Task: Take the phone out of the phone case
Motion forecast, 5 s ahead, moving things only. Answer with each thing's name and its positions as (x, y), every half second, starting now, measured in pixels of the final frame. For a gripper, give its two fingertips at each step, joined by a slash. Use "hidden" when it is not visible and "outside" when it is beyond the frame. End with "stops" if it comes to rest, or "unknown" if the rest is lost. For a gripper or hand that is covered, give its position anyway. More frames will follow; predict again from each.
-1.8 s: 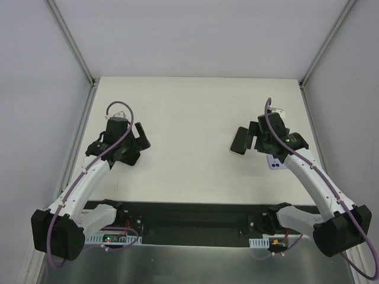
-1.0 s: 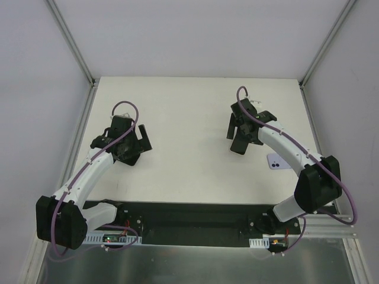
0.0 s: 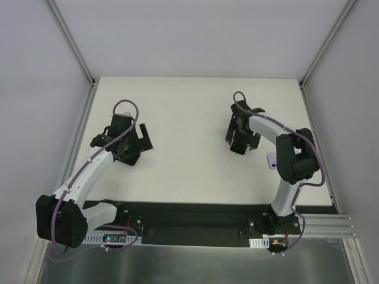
black phone in pale case: (240, 141) (239, 141) (238, 142) (214, 153) (200, 157) (195, 156) (193, 152) (190, 136) (190, 120) stops
robot's left gripper: (134, 154)/(153, 147) (135, 154)/(154, 147) (146, 153)/(164, 147) (170, 147)/(184, 138) (184, 156)/(195, 145) (186, 158)/(194, 150) (192, 152)/(192, 151) (188, 126)/(188, 125) (187, 115)/(187, 114) stops
robot's right gripper: (232, 144)/(250, 149) (230, 144)/(247, 149) (231, 146)/(244, 150) (206, 161)/(219, 161) (193, 167)/(206, 166) (187, 165)/(199, 164) (185, 164)/(200, 163) (197, 141)/(210, 144) (198, 137)/(202, 141) (197, 133)/(197, 133) (197, 130)/(198, 132)

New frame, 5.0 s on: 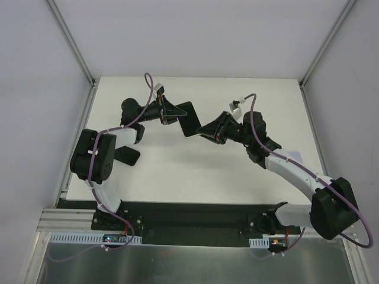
robot's left gripper: (186, 114)/(186, 113) (186, 114)/(185, 113) (182, 112)/(181, 111) (183, 119)/(182, 117) (187, 125)/(187, 124) (186, 120)/(186, 119) (187, 118)/(187, 117) (186, 116)/(186, 115) (185, 114)/(184, 112) (183, 109)/(182, 108) (182, 108)/(182, 107)
robot's right gripper: (197, 130)/(198, 132) (196, 130)/(196, 130) (190, 132)/(190, 132) (191, 144)/(190, 144) (196, 154)/(196, 153) (194, 148)/(202, 147) (202, 136)/(207, 138) (198, 131)/(198, 131) (193, 131)/(194, 133) (197, 133)/(199, 138) (196, 125)/(198, 129)

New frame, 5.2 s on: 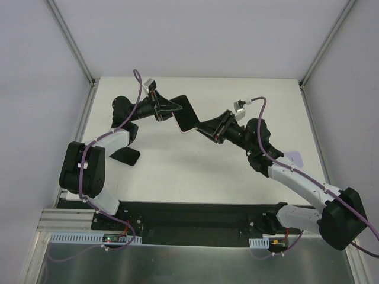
black phone in pale case: (185, 114) (184, 115) (183, 114) (178, 111) (173, 108) (172, 111) (174, 114) (175, 116) (176, 117) stops
robot's left gripper: (182, 108)/(181, 107) (182, 109)/(181, 108) (181, 110)/(180, 108) (175, 103)/(175, 101) (174, 101)/(173, 99) (174, 103)/(173, 102) (175, 106)/(174, 104) (176, 108)/(176, 106) (177, 108)/(176, 107) stops
robot's right gripper: (195, 125)/(196, 127) (194, 124)/(196, 127) (194, 125)/(194, 125) (185, 119)/(185, 119) (180, 123)/(180, 123) (179, 129)/(179, 129) (181, 133)/(180, 133) (182, 136)/(182, 135) (183, 137)/(182, 137) stops

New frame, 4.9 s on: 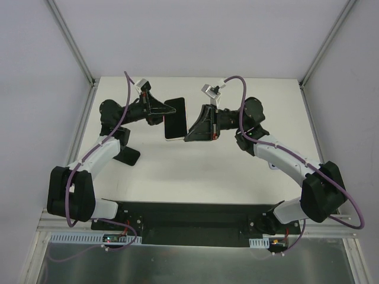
robot's right gripper: (184, 138)/(183, 138) (184, 139)/(184, 138) (186, 129)/(185, 129) (194, 123)/(196, 124) (190, 123)/(192, 125) (188, 123)/(189, 125) (183, 126)/(183, 127) (183, 128)/(183, 128) (183, 129)/(184, 129) (184, 128)/(184, 128) (186, 125)/(187, 128)

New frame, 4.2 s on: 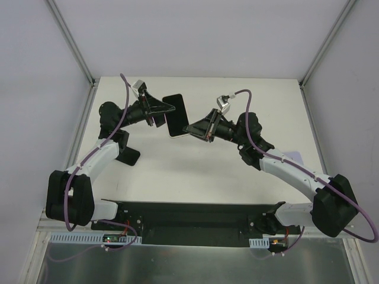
black phone in pale case: (176, 116) (176, 116) (176, 115) (176, 115) (175, 113) (171, 106) (166, 101) (161, 96) (159, 93) stops
robot's left gripper: (176, 114)/(174, 108) (177, 116)/(177, 115) (177, 115)/(177, 114) (176, 113)/(176, 112) (176, 112)/(176, 111) (172, 105)/(171, 104) (167, 101)/(166, 99) (162, 97)/(161, 96) (160, 94)/(159, 93) stops
robot's right gripper: (184, 128)/(184, 129) (184, 128)/(184, 129) (191, 124)/(191, 127) (188, 126)/(188, 129) (187, 125)/(187, 127) (184, 116)/(184, 116) (182, 112)/(181, 112) (177, 107)/(177, 107) (176, 105)/(175, 104) stops

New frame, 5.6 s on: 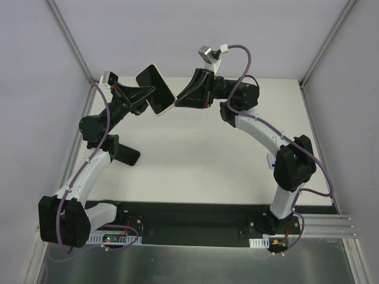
black phone in pale case: (156, 89) (156, 89) (158, 92) (160, 94) (163, 100) (165, 102) (164, 99) (165, 100) (165, 99) (166, 103) (168, 110)
robot's left gripper: (158, 91)/(156, 90) (157, 91)/(156, 90) (159, 94)/(158, 93) (161, 95)/(160, 94) (164, 100)/(163, 99) (166, 102)/(165, 101) (165, 98)/(164, 97) (166, 99)/(165, 98) (165, 98)/(164, 96) (166, 100)/(165, 99) (170, 110)/(169, 108)
robot's right gripper: (173, 103)/(172, 102) (174, 103)/(172, 102) (176, 108)/(175, 107) (179, 109)/(178, 108) (180, 117)/(180, 116) (181, 121)/(180, 121) (177, 119)/(178, 120) (177, 119)/(177, 120) (176, 115)/(178, 116) (170, 102)/(172, 104) (172, 110)/(173, 110)

